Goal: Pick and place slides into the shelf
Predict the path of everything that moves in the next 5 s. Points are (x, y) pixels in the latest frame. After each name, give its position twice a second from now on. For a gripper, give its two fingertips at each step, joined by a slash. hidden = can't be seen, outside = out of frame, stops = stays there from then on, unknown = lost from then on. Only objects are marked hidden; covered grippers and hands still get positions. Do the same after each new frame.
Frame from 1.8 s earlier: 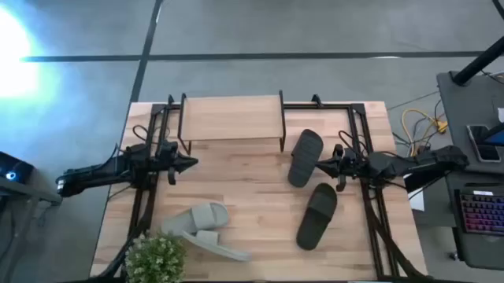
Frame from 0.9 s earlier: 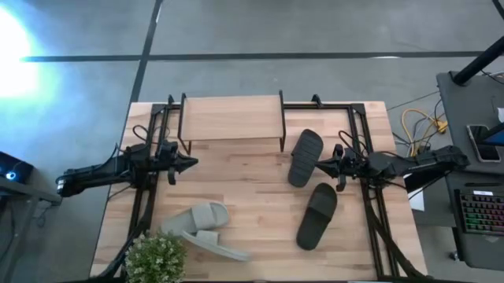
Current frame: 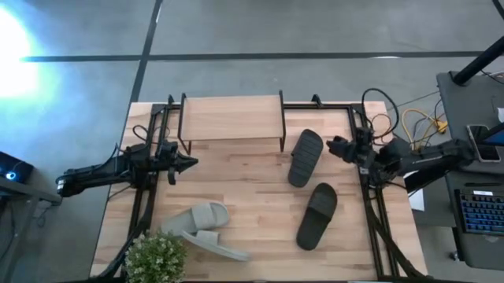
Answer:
black slide sandal: (317, 216) (317, 216) (317, 216) (317, 216) (317, 216) (319, 211) (303, 221) (265, 154) (254, 125) (250, 114) (247, 114)
robot's right gripper: (326, 145)/(326, 145) (309, 170)/(309, 170) (323, 221)/(323, 221) (321, 227)/(325, 223) (319, 214)/(327, 204) (324, 198)/(328, 192) (310, 204)/(311, 204) (267, 131)/(267, 130) (249, 93)/(249, 93) (244, 97)/(244, 96) (245, 99)/(246, 94)

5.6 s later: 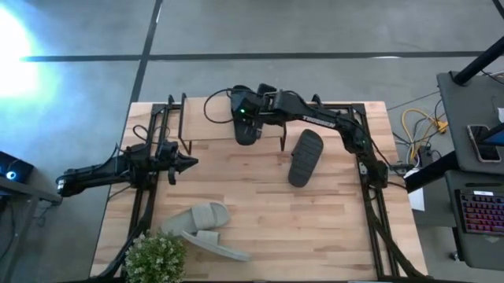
gray slide sandal: (215, 244) (215, 244) (215, 244) (215, 244) (215, 244) (215, 244) (215, 244) (219, 237) (263, 225) (264, 205) (252, 182)
robot's left gripper: (198, 162)/(198, 162) (198, 160)/(198, 160) (196, 155)/(196, 155) (207, 167)/(207, 167) (197, 194)/(197, 194) (184, 203)/(184, 203) (178, 200)/(178, 200) (178, 199)/(178, 199) (179, 199)/(179, 199) (182, 195)/(182, 195) (183, 196)/(183, 196)
robot's right gripper: (253, 117)/(256, 108) (269, 145)/(273, 137) (277, 171)/(281, 165) (298, 198)/(305, 194) (299, 217)/(307, 216) (244, 229)/(249, 230) (212, 238)/(217, 240) (209, 227)/(211, 228) (248, 223)/(248, 223) (268, 183)/(268, 183) (242, 170)/(243, 170)

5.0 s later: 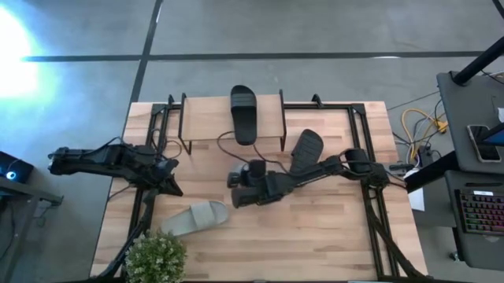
gray slide sandal: (252, 182) (253, 185) (250, 186) (247, 186) (247, 187) (250, 184) (249, 182) (249, 182) (249, 179) (247, 166) (247, 158)
robot's left gripper: (183, 196)/(183, 196) (185, 194)/(185, 194) (185, 193)/(185, 193) (210, 183)/(210, 183) (230, 185)/(230, 185) (236, 175)/(236, 175) (225, 183)/(225, 183) (204, 185)/(204, 185) (203, 188)/(203, 188) (204, 188)/(204, 188) (195, 202)/(195, 202)
robot's right gripper: (242, 170)/(243, 170) (235, 183)/(242, 181) (250, 196)/(257, 192) (267, 191)/(267, 191) (284, 181)/(284, 181) (289, 180)/(289, 180) (279, 212)/(279, 212) (259, 224)/(259, 224) (252, 213)/(252, 213) (249, 189)/(249, 189) (247, 208)/(247, 208)

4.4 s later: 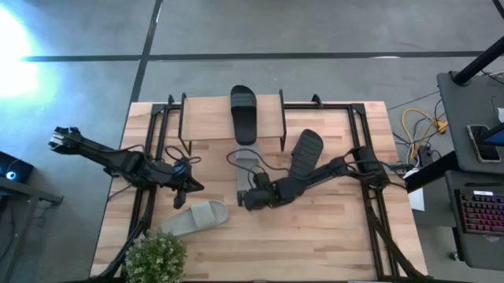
gray slide sandal: (247, 167) (247, 158) stops
gray slide sandal: (194, 218) (194, 218) (194, 218) (194, 218) (194, 218) (194, 218) (198, 218) (205, 212) (206, 196) (198, 181) (198, 183)
robot's left gripper: (203, 188)/(203, 188) (197, 198)/(197, 198) (180, 214)/(180, 214) (194, 205)/(197, 208) (197, 204)/(201, 203) (195, 217)/(199, 216) (190, 217)/(195, 217) (211, 211)/(213, 210) (207, 188)/(207, 188) (203, 178)/(203, 177) (207, 187)/(210, 186)
robot's right gripper: (249, 193)/(249, 193) (246, 201)/(246, 201) (248, 210)/(250, 209) (265, 209)/(276, 208) (298, 213)/(310, 212) (312, 216)/(324, 216) (313, 216)/(325, 216) (313, 216)/(326, 215) (314, 217)/(326, 216) (314, 211)/(326, 211) (313, 210)/(325, 210)

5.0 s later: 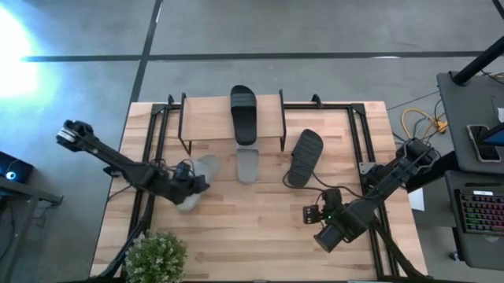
gray slide sandal: (198, 183) (198, 183) (198, 183) (200, 182) (203, 181) (203, 181) (203, 181) (209, 179) (216, 176) stops
robot's left gripper: (207, 187)/(210, 186) (188, 192)/(188, 193) (177, 183)/(177, 183) (184, 185)/(184, 185) (211, 187)/(211, 187) (186, 190)/(186, 190) (179, 193)/(179, 193) (184, 194)/(184, 194) (200, 189)/(200, 189) (198, 177)/(198, 177) (208, 169)/(208, 169)

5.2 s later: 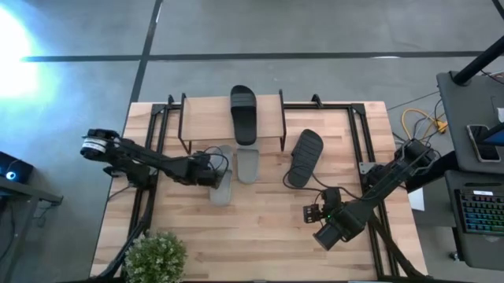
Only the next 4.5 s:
gray slide sandal: (220, 175) (220, 175) (220, 175) (222, 164) (224, 155) stops
robot's left gripper: (208, 169)/(208, 169) (214, 198)/(214, 198) (224, 214)/(224, 214) (222, 197)/(222, 197) (232, 182)/(232, 182) (224, 202)/(224, 202) (217, 199)/(217, 199) (215, 201)/(215, 201) stops
robot's right gripper: (314, 208)/(326, 207) (314, 208)/(326, 207) (314, 209)/(326, 207) (314, 208)/(326, 207) (313, 208)/(326, 206) (308, 212)/(319, 209) (309, 189)/(316, 191) (307, 183)/(312, 188) (307, 174)/(312, 180) (303, 168)/(308, 174)

